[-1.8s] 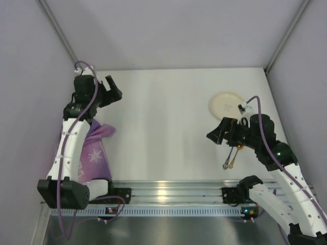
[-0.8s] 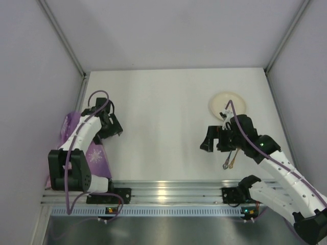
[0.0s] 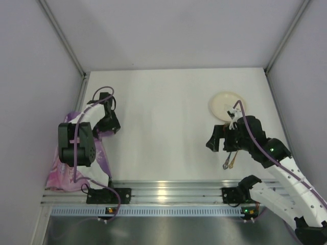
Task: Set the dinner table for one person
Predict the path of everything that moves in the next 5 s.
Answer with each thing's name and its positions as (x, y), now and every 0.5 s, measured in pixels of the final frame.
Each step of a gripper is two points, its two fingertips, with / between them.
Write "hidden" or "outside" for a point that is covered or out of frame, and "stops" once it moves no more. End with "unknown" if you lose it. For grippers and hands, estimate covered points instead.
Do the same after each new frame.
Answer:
purple Elsa placemat: (80, 153) (81, 153) (88, 148) (113, 135) (136, 131) (146, 131) (148, 131) (148, 132) (157, 135) (162, 136) (162, 137)
robot's left gripper: (98, 138)/(114, 133) (99, 138)/(107, 135) (111, 132)/(111, 132) (161, 117)/(161, 117) (190, 122)/(198, 119) (185, 101)/(200, 94) (135, 103)/(150, 94) (119, 115)/(135, 106) (117, 122)/(133, 112) stops
robot's right gripper: (207, 144)/(224, 142) (208, 143)/(226, 142) (209, 143)/(226, 142) (214, 139)/(232, 138) (218, 143)/(237, 143) (205, 141)/(223, 142) (184, 150)/(191, 150) (186, 155)/(186, 155) (204, 156)/(204, 156) (211, 153)/(211, 153) (217, 100)/(237, 105)

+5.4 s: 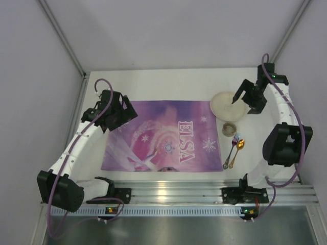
cream plate: (228, 107) (228, 107) (227, 106) (222, 99) (193, 104) (161, 130) (159, 137) stops
robot's left gripper: (120, 124)/(136, 115) (122, 130)/(138, 122) (123, 131)/(139, 124) (123, 127)/(139, 121) (120, 118)/(137, 111) (108, 129)/(125, 120) (102, 139)/(119, 130) (105, 138)/(123, 129) (112, 142)/(128, 133) stops
robot's right gripper: (233, 104)/(247, 113) (234, 111)/(245, 119) (238, 117)/(240, 118) (240, 111)/(240, 111) (206, 100)/(207, 100) (175, 134)/(175, 134) (175, 137)/(179, 137) (176, 127)/(187, 128) (227, 127)/(239, 132) (233, 129)/(243, 134) (235, 127)/(239, 129)

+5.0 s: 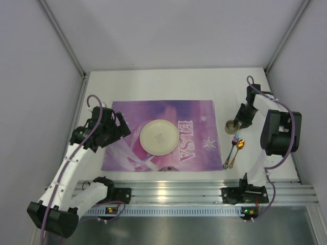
small brown cup: (232, 127) (231, 121) (216, 115) (198, 110) stops
iridescent purple fork: (231, 151) (231, 151) (231, 151) (231, 151) (231, 151) (231, 151) (231, 151) (231, 151) (231, 151) (231, 140) (231, 130)
robot's left gripper: (113, 140)/(129, 132) (113, 140)/(129, 132) (113, 140)/(130, 131) (111, 139)/(128, 130) (110, 138)/(127, 129) (115, 133)/(132, 124) (136, 133)/(154, 129) (133, 134)/(151, 128) (133, 134)/(150, 128) (134, 134)/(152, 128) (170, 128)/(186, 128)
robot's right gripper: (235, 127)/(239, 129) (236, 125)/(237, 125) (211, 104)/(212, 104) (203, 112)/(203, 113) (198, 113)/(203, 114) (208, 107)/(218, 111) (223, 145)/(233, 149) (225, 146)/(233, 149) (231, 149)/(232, 149) (232, 149)/(232, 149) (233, 125)/(233, 125)

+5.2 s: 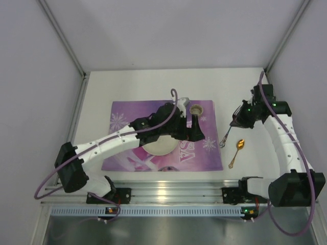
iridescent purple fork: (231, 126) (230, 128) (230, 130) (226, 132) (168, 115) (136, 119) (131, 133) (130, 137) stops
robot's left gripper: (189, 135)/(204, 137) (217, 145)/(231, 149) (225, 148)/(225, 148) (225, 147)/(225, 147) (170, 126)/(170, 126) (135, 129)/(135, 129) (134, 143)/(134, 143) (132, 145)/(132, 143) (124, 153)/(128, 147) (121, 137)/(126, 132) (141, 142)/(147, 140)
robot's right gripper: (232, 125)/(232, 125) (230, 128)/(231, 128) (230, 129)/(231, 129) (223, 117)/(236, 126) (229, 107)/(243, 115) (226, 113)/(239, 122) (225, 116)/(238, 125) (224, 118)/(238, 127) (224, 118)/(237, 127) (223, 133)/(239, 142) (232, 144)/(244, 151)

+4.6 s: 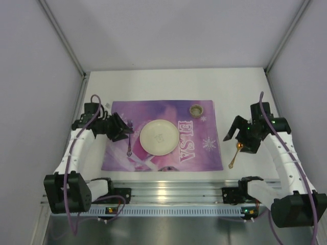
gold spoon: (237, 153) (237, 153) (236, 152) (236, 151) (230, 144) (198, 140) (192, 143) stops
robot's left gripper: (128, 137)/(133, 132) (141, 143)/(147, 141) (140, 144)/(146, 141) (140, 143)/(146, 141) (138, 142)/(143, 140) (136, 144)/(140, 142) (131, 147)/(136, 144) (128, 147)/(134, 144) (125, 135)/(131, 132) (102, 120)/(122, 118) (101, 128)/(118, 125)
robot's right gripper: (225, 140)/(241, 150) (235, 145)/(244, 151) (237, 147)/(241, 149) (238, 148)/(239, 149) (233, 142)/(233, 142) (198, 132)/(199, 132) (192, 139)/(192, 139) (189, 135)/(194, 135) (186, 129)/(194, 129) (200, 128)/(213, 124) (214, 129)/(231, 125)

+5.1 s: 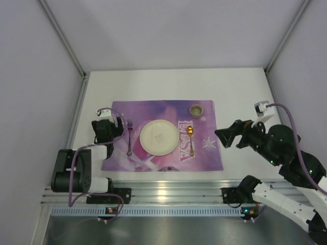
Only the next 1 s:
robot's left gripper: (104, 128)/(120, 126) (107, 121)/(122, 120) (106, 119)/(122, 118)
robot's right gripper: (216, 130)/(233, 126) (228, 141)/(245, 139) (230, 139)/(247, 138)

